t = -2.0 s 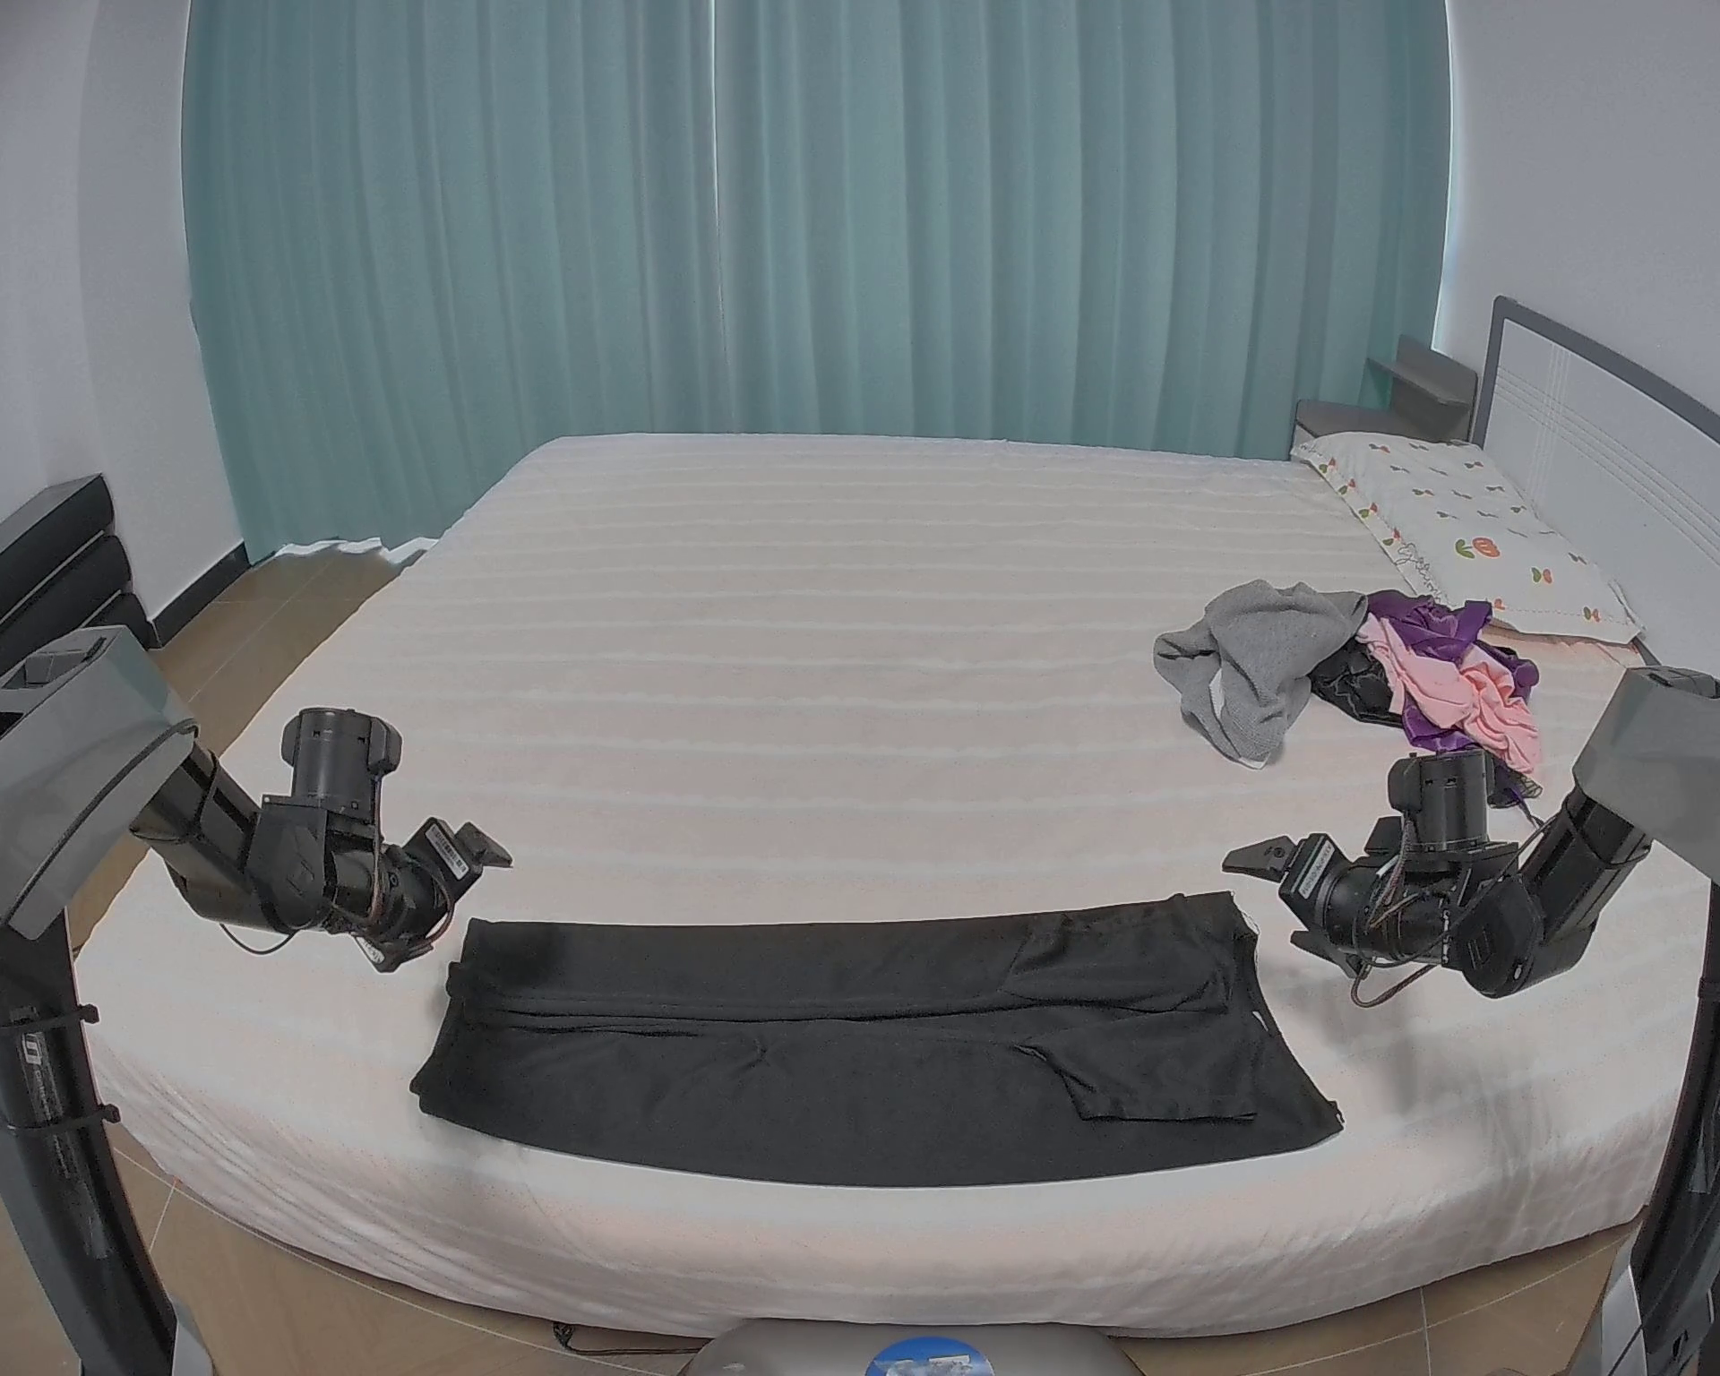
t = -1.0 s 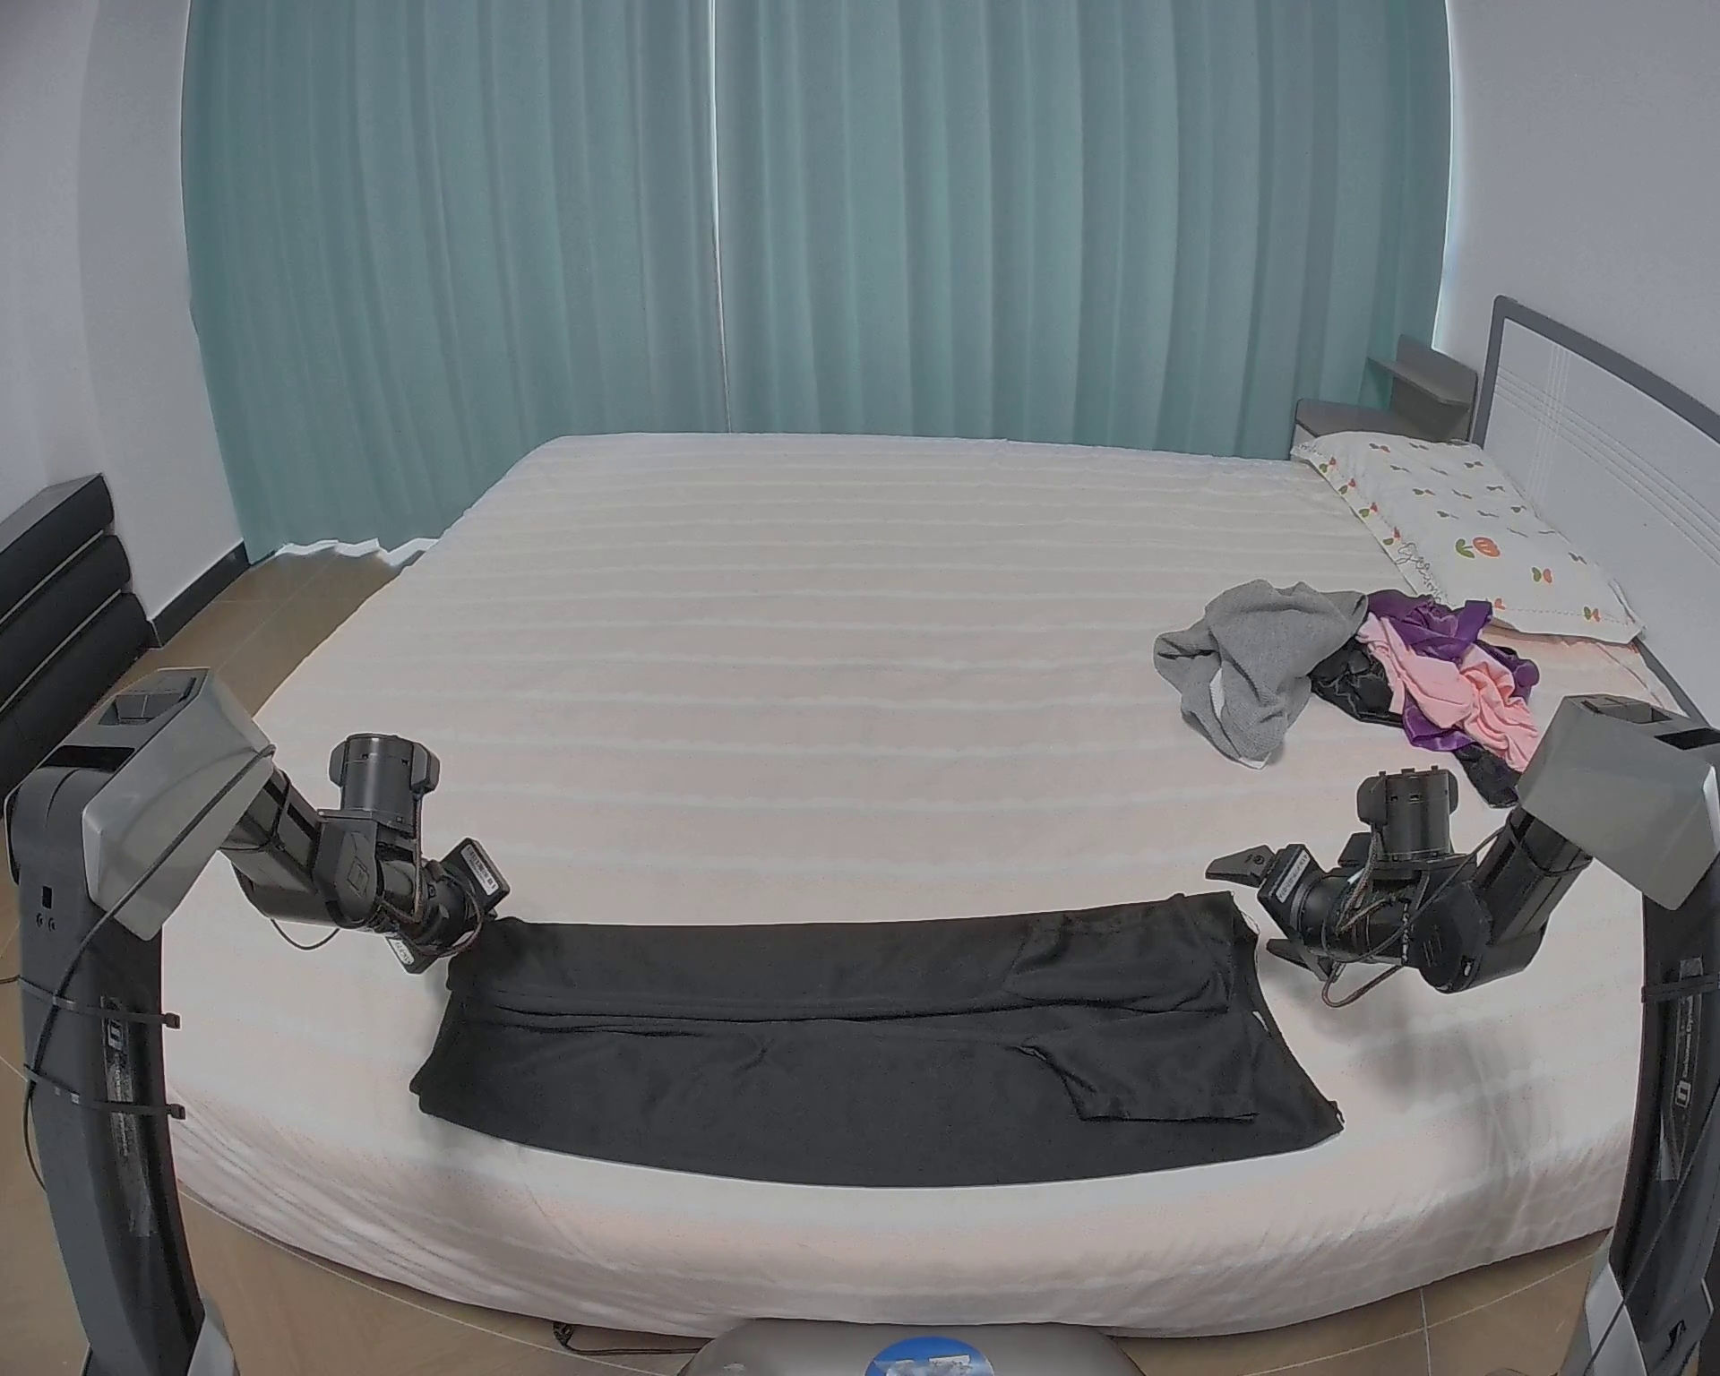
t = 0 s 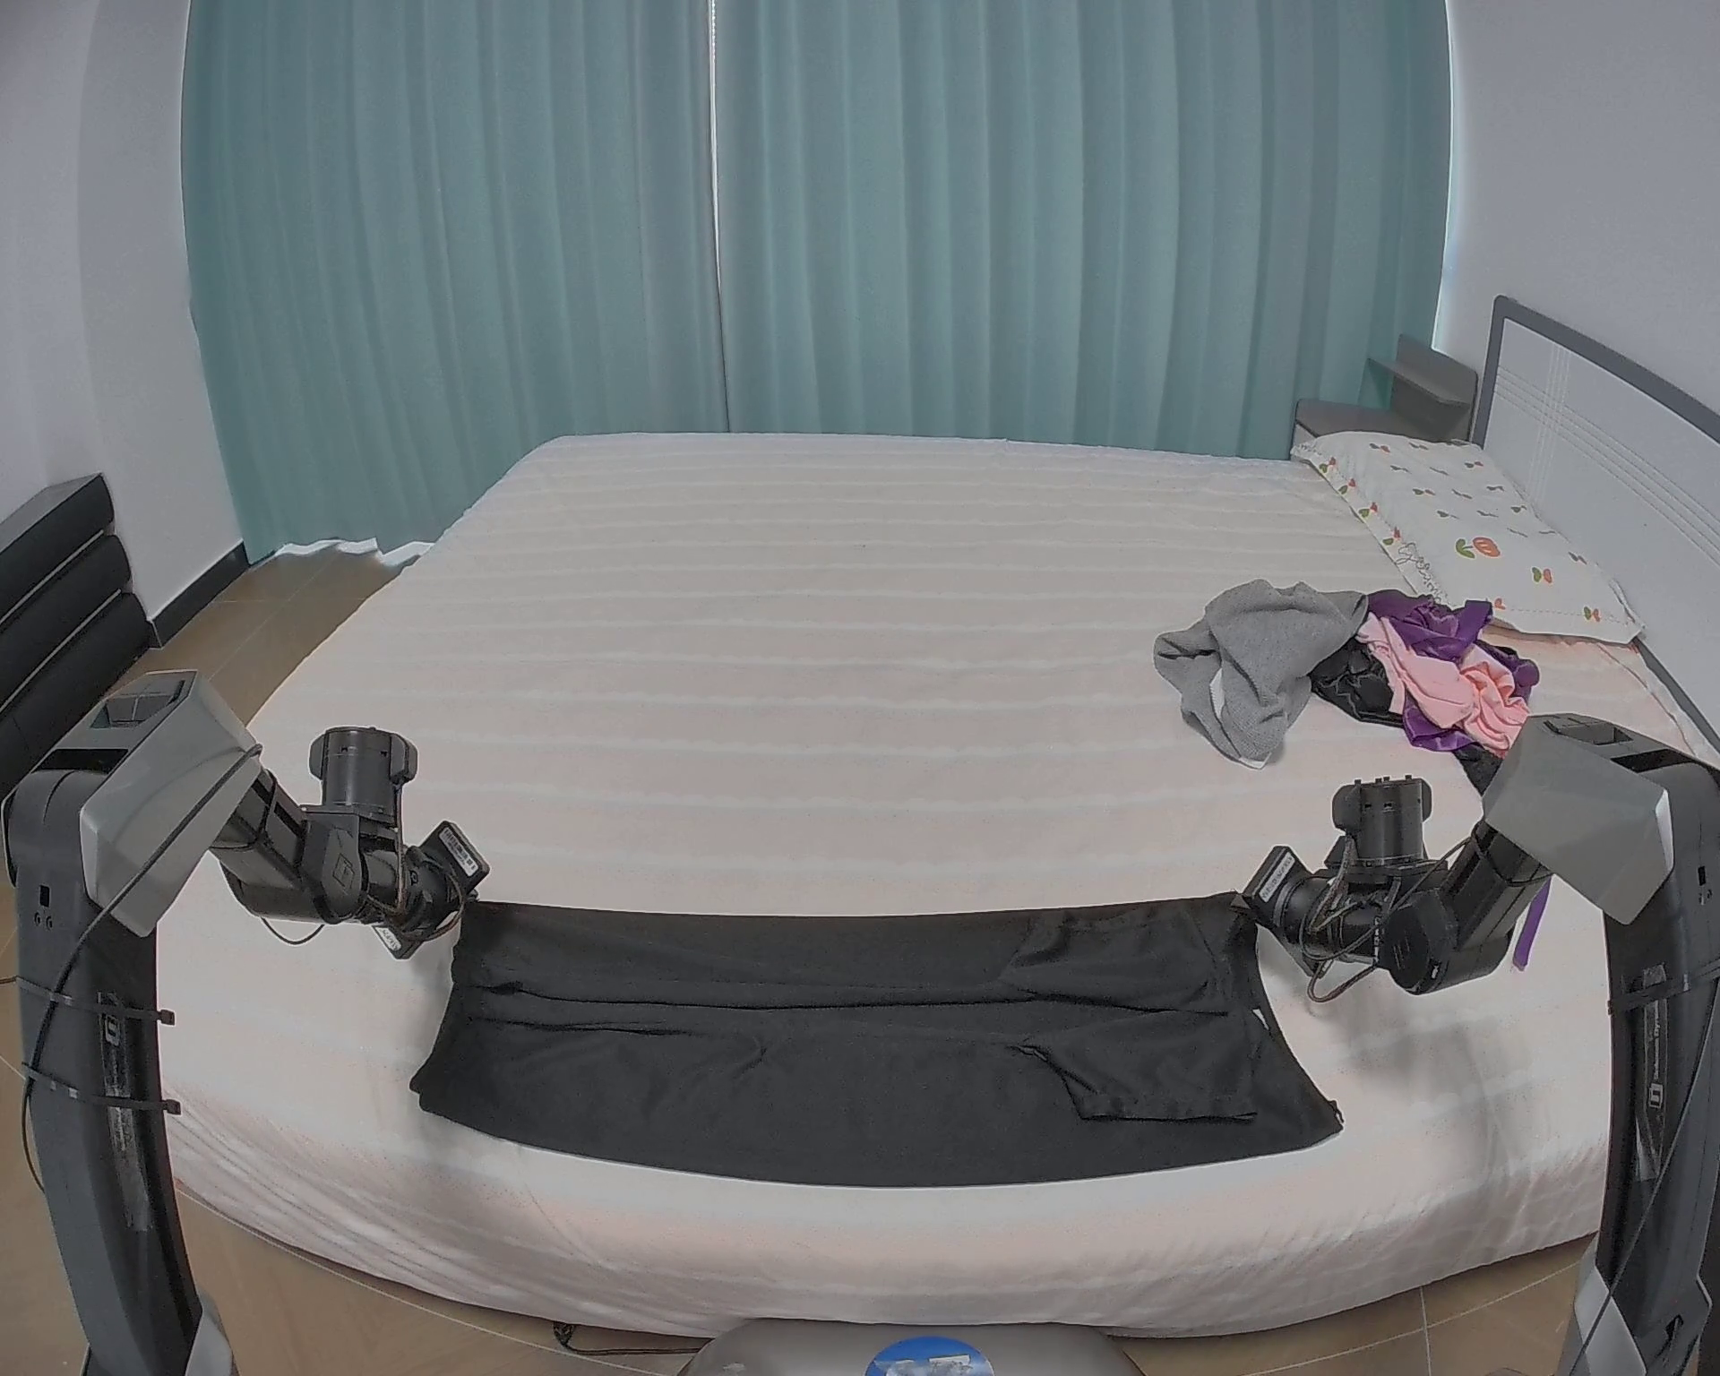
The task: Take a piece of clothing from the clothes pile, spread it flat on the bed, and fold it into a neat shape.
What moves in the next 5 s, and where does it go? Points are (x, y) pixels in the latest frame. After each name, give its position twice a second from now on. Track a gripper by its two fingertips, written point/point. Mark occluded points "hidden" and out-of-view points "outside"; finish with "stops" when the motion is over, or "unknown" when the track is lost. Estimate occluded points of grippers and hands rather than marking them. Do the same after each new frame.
black shirt: (873, 1040) (876, 1037) (876, 1040) (876, 1040) (876, 1040) (876, 1040) (876, 1040) (876, 1040) (885, 1021) (890, 1008) (839, 1011)
robot's left gripper: (467, 900)/(471, 897) (473, 892)/(477, 888) (444, 934)/(510, 861) (449, 971)/(527, 921) (455, 965)/(537, 933) (461, 984)/(544, 964) (503, 984)/(509, 983) (497, 979)/(503, 977) (504, 961)/(510, 959) (539, 945)/(545, 942) (581, 915)/(587, 912)
robot's right gripper: (1242, 908)/(1245, 912) (1247, 911)/(1250, 915) (1224, 879)/(1278, 944) (1250, 879)/(1304, 957) (1249, 886)/(1302, 964) (1249, 882)/(1302, 960) (1250, 881)/(1302, 958) (1255, 879)/(1306, 959) stops

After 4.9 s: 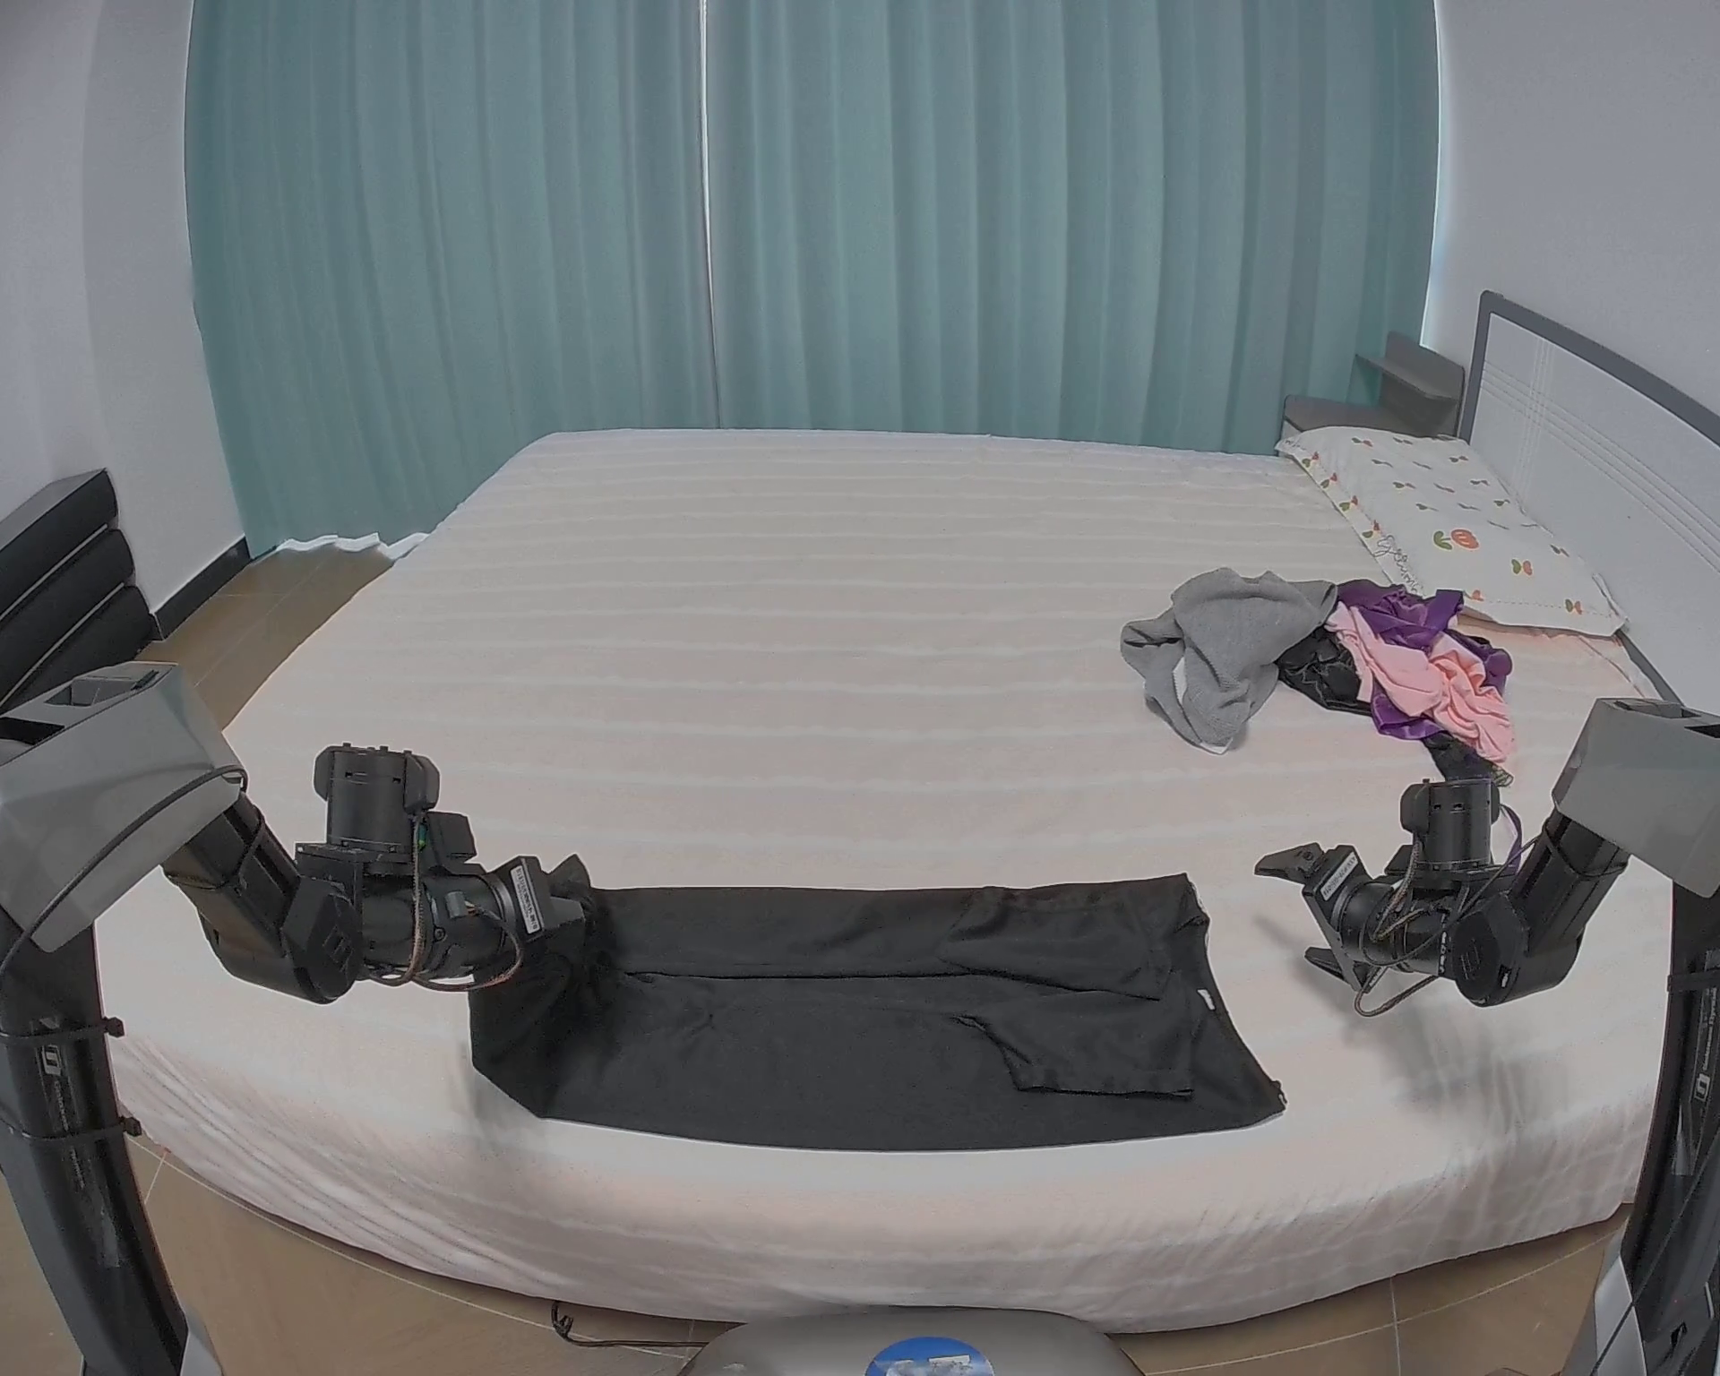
black shirt: (849, 1011) (799, 1014) (735, 1016) (685, 1026) (675, 1035) (695, 1037) (729, 1035) (802, 1035) (924, 1035) (976, 1040) (978, 1043)
robot's left gripper: (568, 918)/(575, 915) (637, 922)/(644, 919) (716, 914)/(724, 911) (770, 926)/(778, 924) (768, 956)/(882, 909) (705, 968)/(801, 892) (616, 1000)/(688, 910) (605, 1001)/(673, 911) stops
robot's right gripper: (1264, 874)/(1311, 957) (1263, 874)/(1311, 957) (1262, 875)/(1310, 957) (1261, 877)/(1310, 959) (1259, 878)/(1308, 960) (1243, 883)/(1295, 964) (1176, 922)/(1247, 992) (1100, 963)/(1200, 1009) (1020, 1001)/(1138, 1031) (1008, 1038)/(1134, 1052) (1074, 1051)/(1197, 1059)

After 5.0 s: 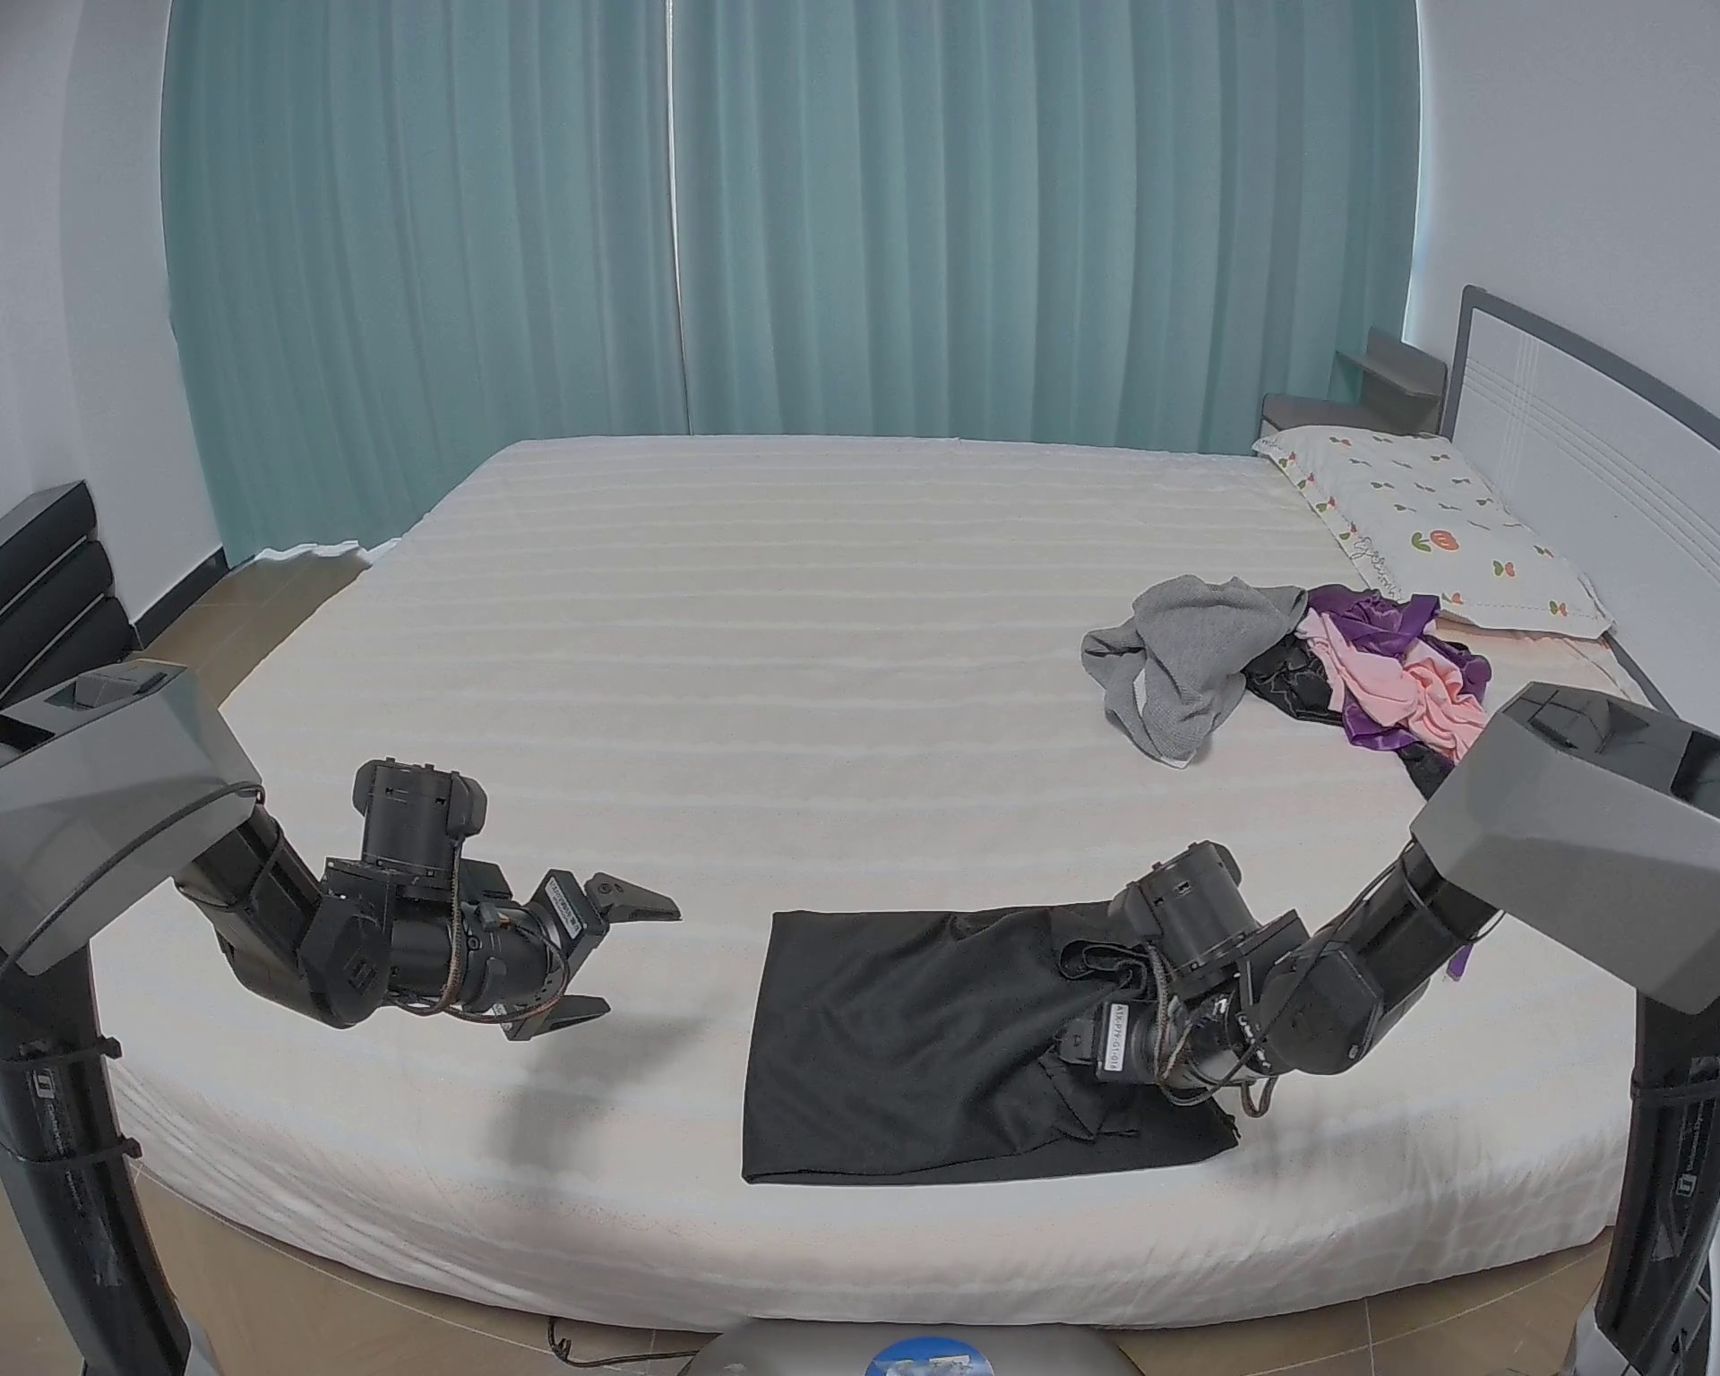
robot's right gripper: (1074, 1051)/(1197, 1059) (1185, 1064)/(1300, 1081) (1164, 1022)/(1274, 1048) (1072, 1051)/(1182, 1061) (1179, 1084)/(1185, 1084) (1180, 1087)/(1244, 1092) (1079, 957)/(1185, 992) (976, 967)/(1083, 1003) (1065, 890)/(1159, 938) (1108, 860)/(1192, 913) (1133, 896)/(1143, 902)

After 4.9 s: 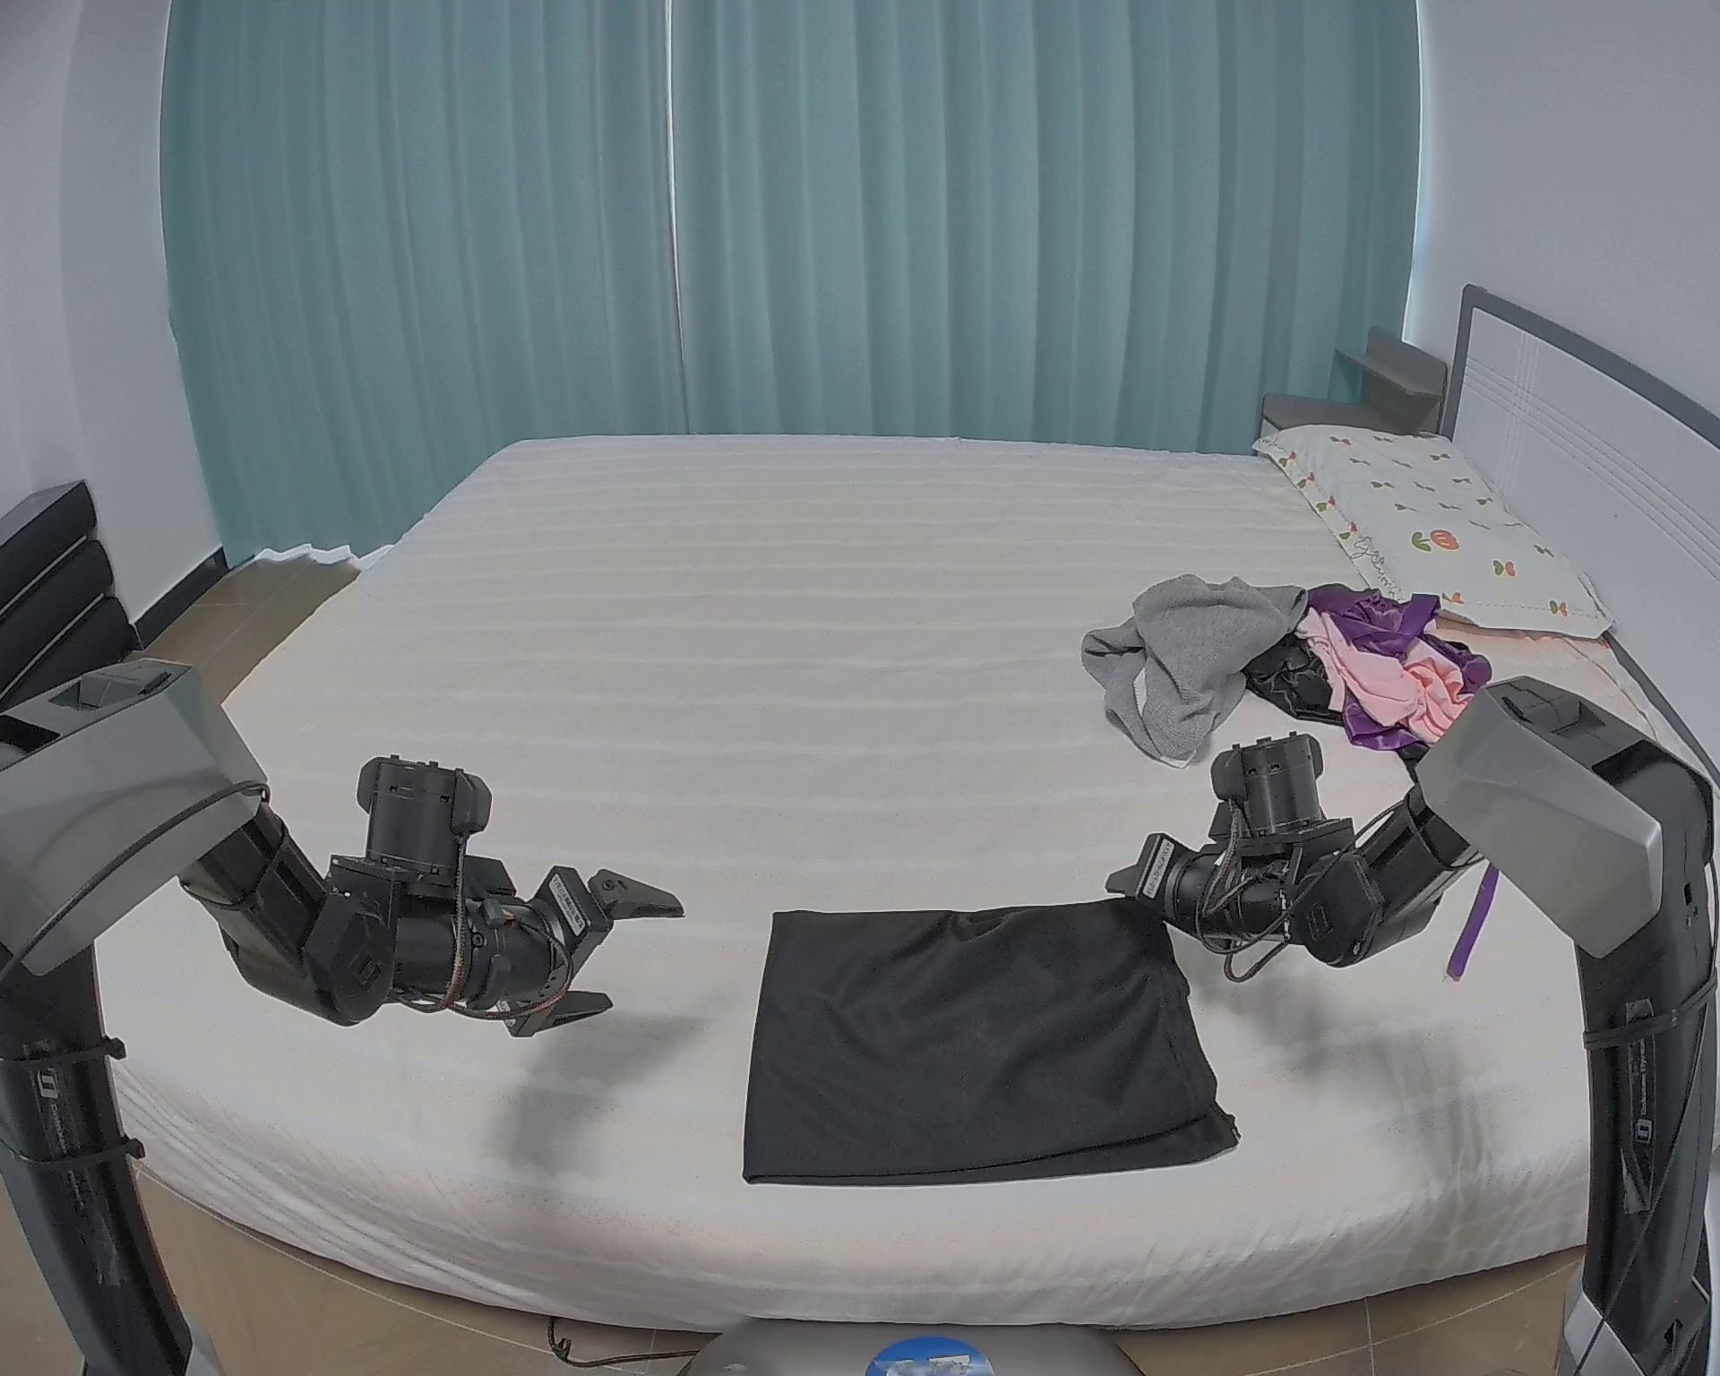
robot's left gripper: (609, 1001)/(678, 912) (658, 951)/(733, 863) (743, 921)/(831, 843) (754, 937)/(842, 870) (790, 910)/(795, 906) (781, 908)/(787, 903) (733, 933)/(813, 855) (697, 988)/(776, 897) (688, 996)/(759, 896) stops
robot's right gripper: (1115, 886)/(1154, 908) (1157, 892)/(1162, 894) (1176, 885)/(1180, 888) (1169, 893)/(1173, 895) (1166, 892)/(1171, 895) (1165, 891)/(1170, 894) (1136, 898)/(1216, 952) (1164, 1006)/(1242, 1046) (1144, 1054)/(1220, 1086) (1193, 1091)/(1198, 1092) (1212, 1103)/(1217, 1104)

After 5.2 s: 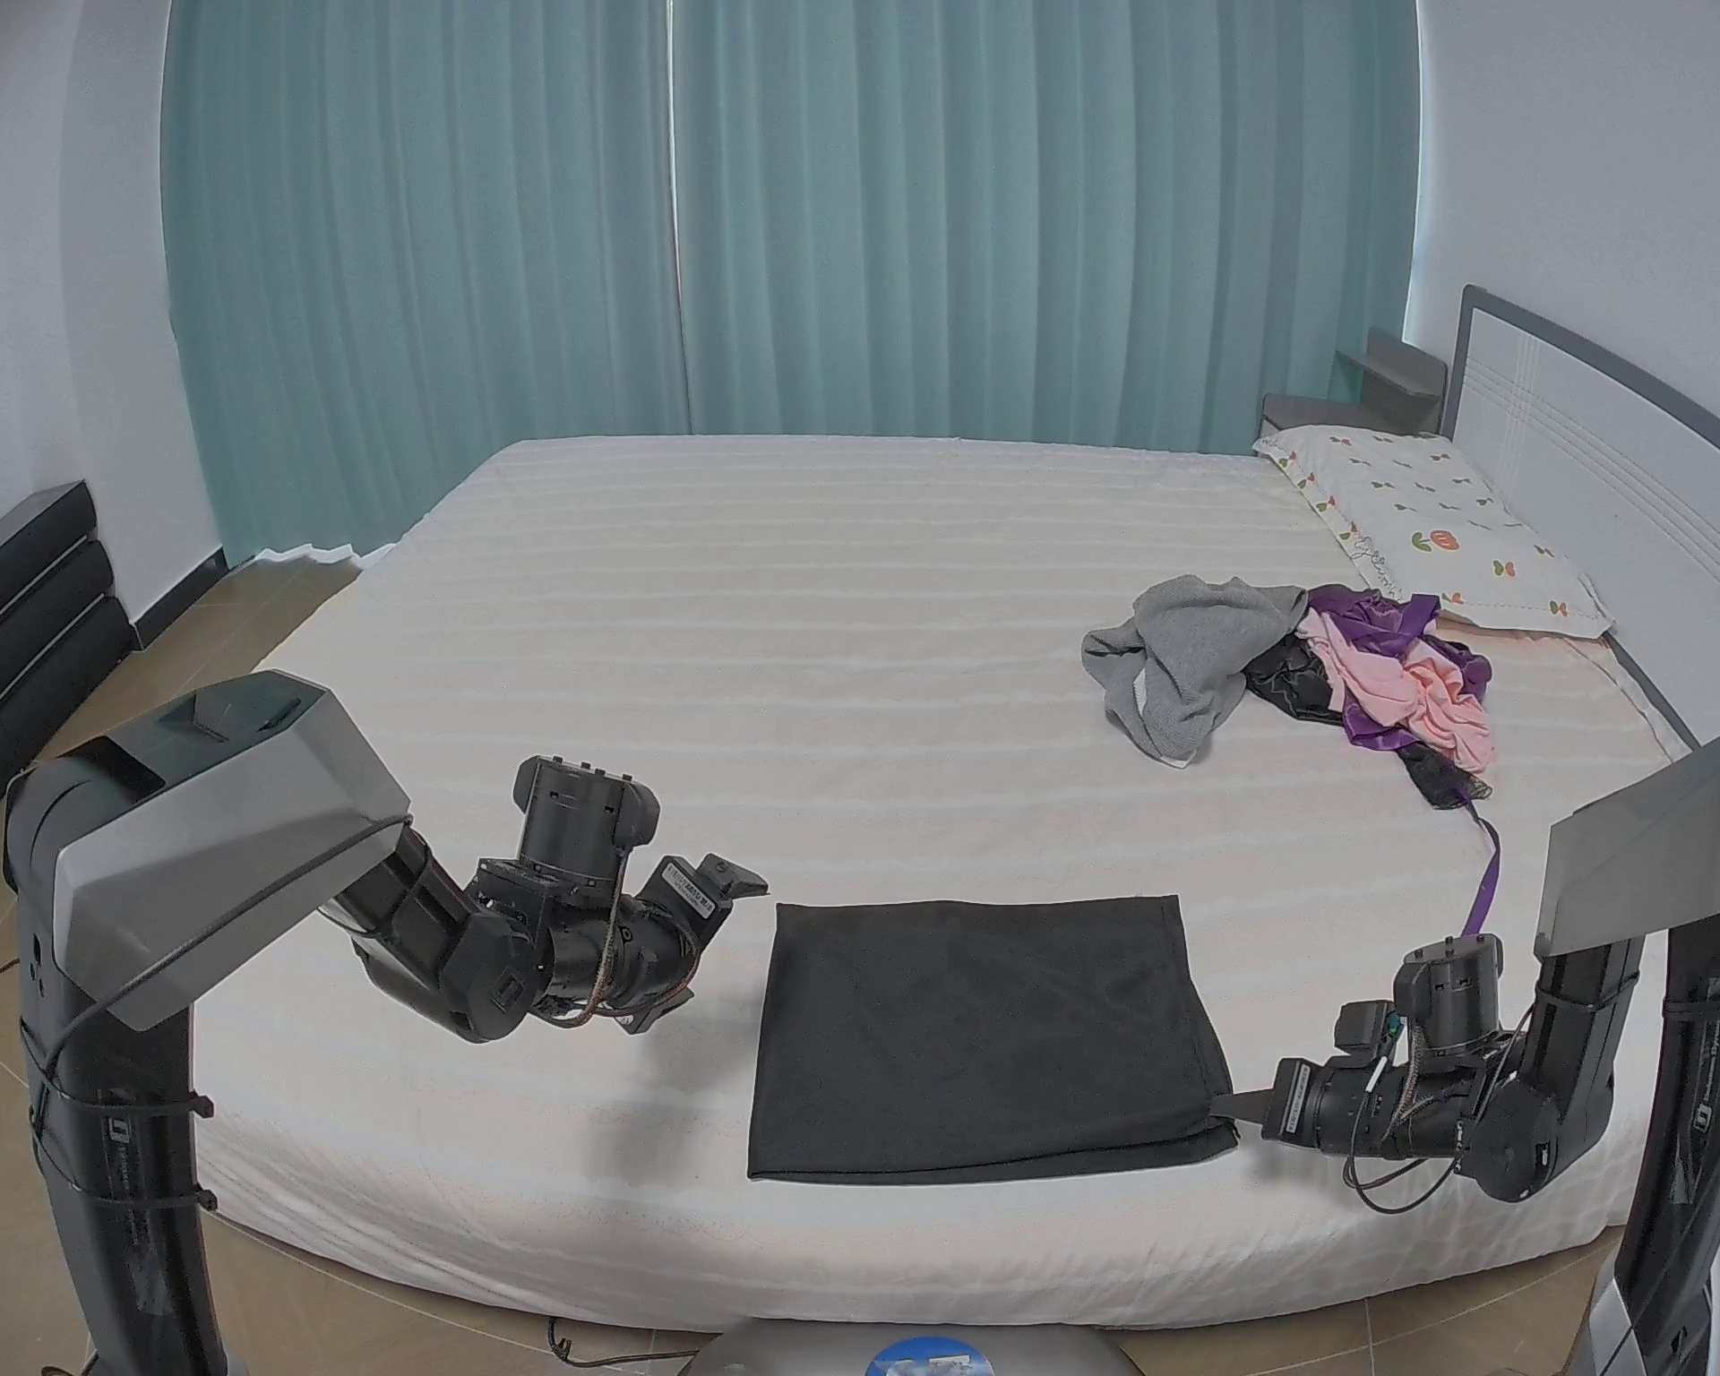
robot's left gripper: (688, 991)/(760, 891) (688, 991)/(760, 891) (687, 994)/(760, 894) (685, 999)/(758, 899) (685, 1001)/(759, 902) (686, 1000)/(760, 901) (686, 1000)/(760, 902) (688, 1000)/(772, 913) (701, 1013)/(805, 961) (741, 1019)/(845, 974) (757, 1029)/(862, 989)
robot's right gripper: (1217, 1108)/(1221, 1109) (1213, 1115)/(1239, 1123) (1175, 1010)/(1250, 1038) (1124, 877)/(1197, 924) (1147, 886)/(1152, 890) (1175, 885)/(1178, 888) (1161, 875)/(1212, 912) (1207, 899)/(1268, 967) (1253, 912)/(1292, 999) stops

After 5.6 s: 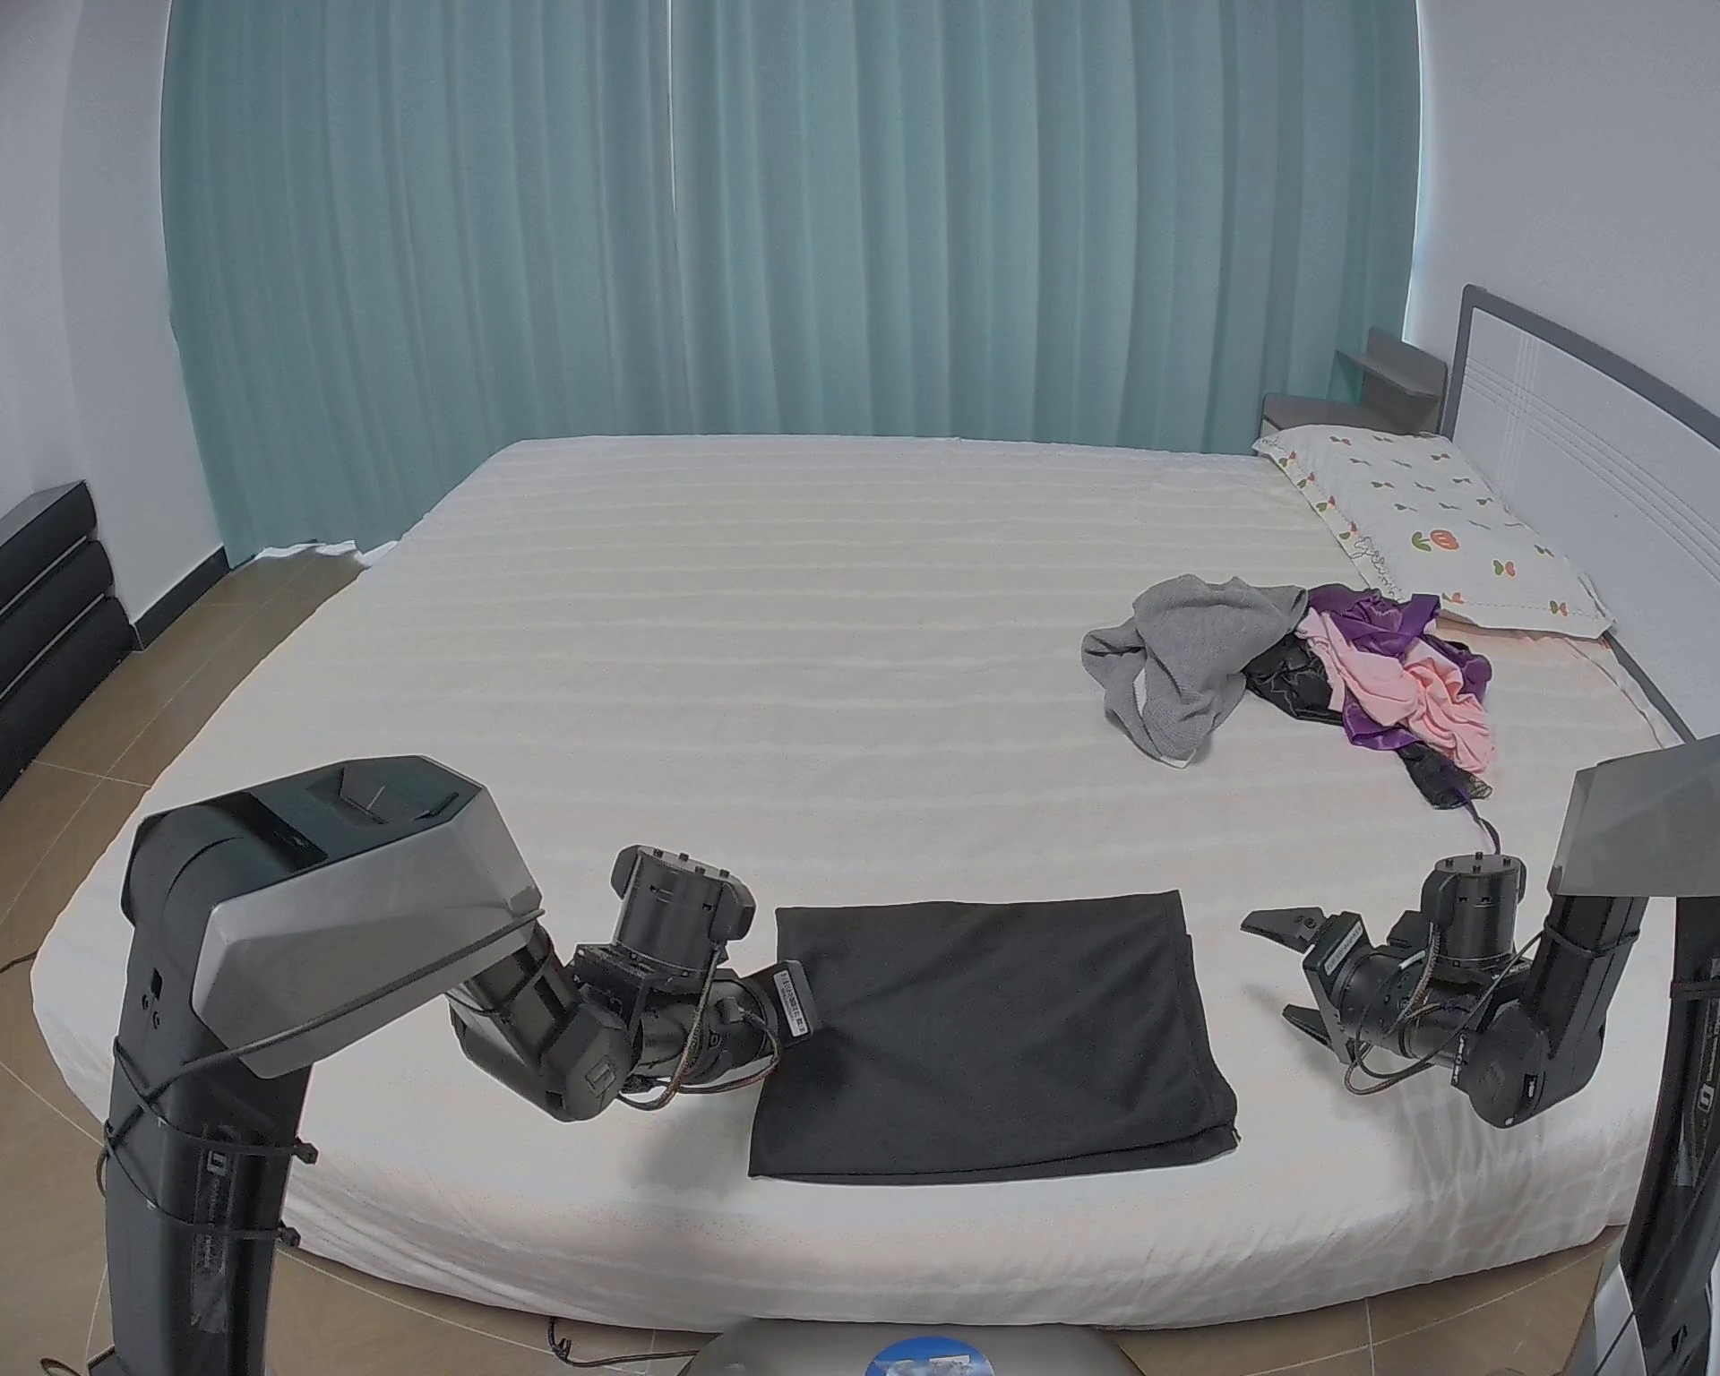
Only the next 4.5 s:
black shirt: (984, 1040) (988, 1040) (992, 1040) (990, 1042) (978, 1045) (949, 1045) (949, 1051) (949, 1064) stops
robot's left gripper: (800, 1019)/(807, 1016) (792, 1020)/(800, 1016) (789, 1012)/(796, 1008) (782, 1002)/(789, 998) (766, 1004)/(773, 1000) (735, 996)/(742, 991) (733, 1002)/(739, 997) (734, 1010)/(754, 995) (689, 1043)/(778, 963) (582, 994)/(655, 891)

